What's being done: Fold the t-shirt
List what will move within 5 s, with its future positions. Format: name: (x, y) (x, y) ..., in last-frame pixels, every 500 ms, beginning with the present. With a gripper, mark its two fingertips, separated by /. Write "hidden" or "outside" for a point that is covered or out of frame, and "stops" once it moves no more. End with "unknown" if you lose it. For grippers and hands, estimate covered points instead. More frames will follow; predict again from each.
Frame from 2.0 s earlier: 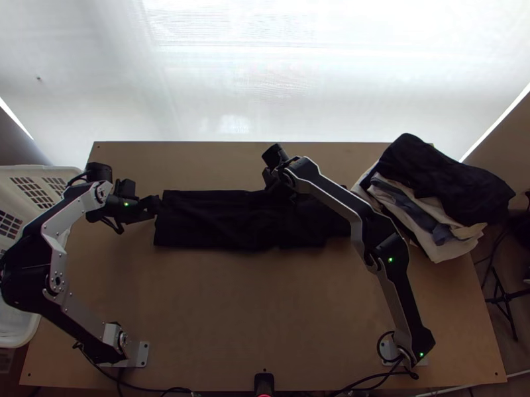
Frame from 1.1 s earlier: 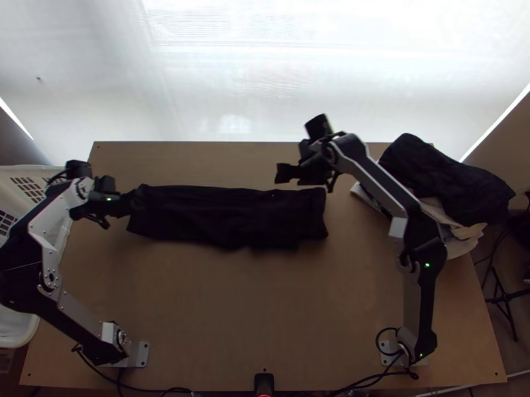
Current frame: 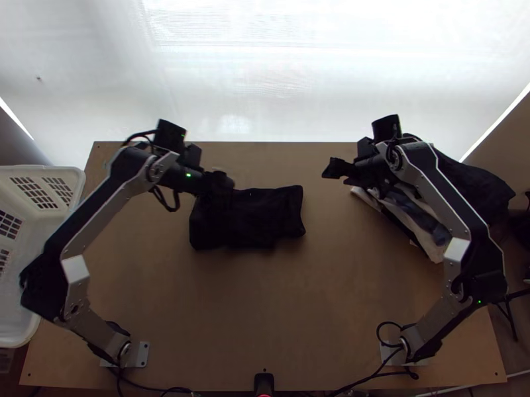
black t-shirt: (245, 217) (248, 217) (251, 217) (253, 218) (253, 218) (253, 218) (261, 210) (281, 191) (301, 173) (344, 149) (421, 119)
robot's left gripper: (226, 193)/(227, 193) (264, 209)/(265, 209) (274, 196)/(296, 193) (238, 161)/(257, 152) (208, 161)/(227, 151) (204, 164)/(222, 154) (202, 164)/(220, 154) (196, 162)/(215, 151) (191, 159)/(210, 148) (190, 161)/(209, 150) (191, 166)/(209, 156)
robot's right gripper: (320, 174)/(344, 182) (338, 179)/(363, 187) (333, 187)/(357, 194) (299, 195)/(323, 197) (289, 207)/(309, 214) (286, 211)/(305, 217) (271, 214)/(290, 219) (273, 217)/(276, 217) (289, 178)/(291, 178) (354, 127)/(356, 129) (429, 109)/(429, 111)

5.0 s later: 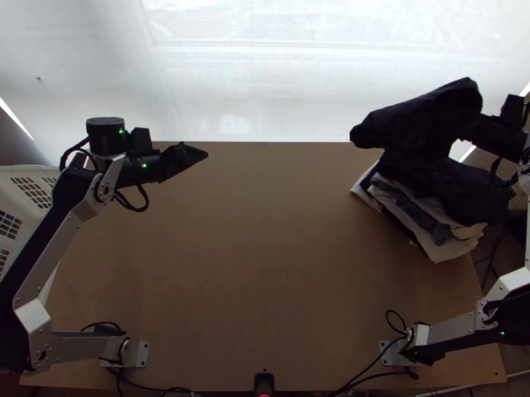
black t-shirt: (421, 119) (436, 135) (441, 155) (443, 161) (444, 164) (445, 165) (445, 165) (445, 165) (445, 165) (445, 166) (447, 169)
robot's left gripper: (191, 166)/(209, 156) (191, 167)/(209, 157) (188, 164)/(207, 154) (188, 163)/(206, 153) (185, 162)/(204, 151) (184, 161)/(202, 151) (181, 160)/(199, 150) (178, 157)/(196, 145) (175, 155)/(193, 144) (171, 156)/(189, 144) (172, 151)/(190, 138)
robot's right gripper: (429, 109)/(429, 111) (448, 121)/(448, 122) (461, 147)/(461, 149) (468, 150)/(471, 162) (490, 153)/(511, 170) (474, 108)/(511, 114) (413, 121)/(438, 130) (477, 169)/(504, 189) (494, 138)/outside (432, 140)/(466, 145) (426, 177)/(456, 184)

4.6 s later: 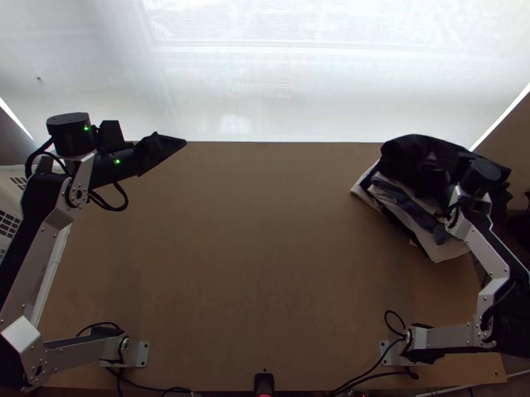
black t-shirt: (446, 166) (447, 169) (448, 172) (449, 175) (449, 176) stops
robot's left gripper: (171, 155)/(188, 143) (173, 150)/(190, 137) (173, 146)/(190, 133) (172, 146)/(190, 133) (174, 145)/(191, 131) (171, 148)/(188, 134) (165, 149)/(182, 135) (158, 142)/(176, 129) (110, 165)/(132, 157) (86, 220)/(114, 216) (87, 242)/(119, 238)
robot's right gripper: (429, 152)/(461, 157) (429, 175)/(460, 182) (459, 159)/(493, 170) (454, 190)/(484, 204) (469, 160)/(502, 175) (416, 119)/(449, 125) (388, 161)/(418, 165) (394, 149)/(430, 150) (436, 155)/(485, 155) (419, 221)/(465, 215) (385, 234)/(421, 228)

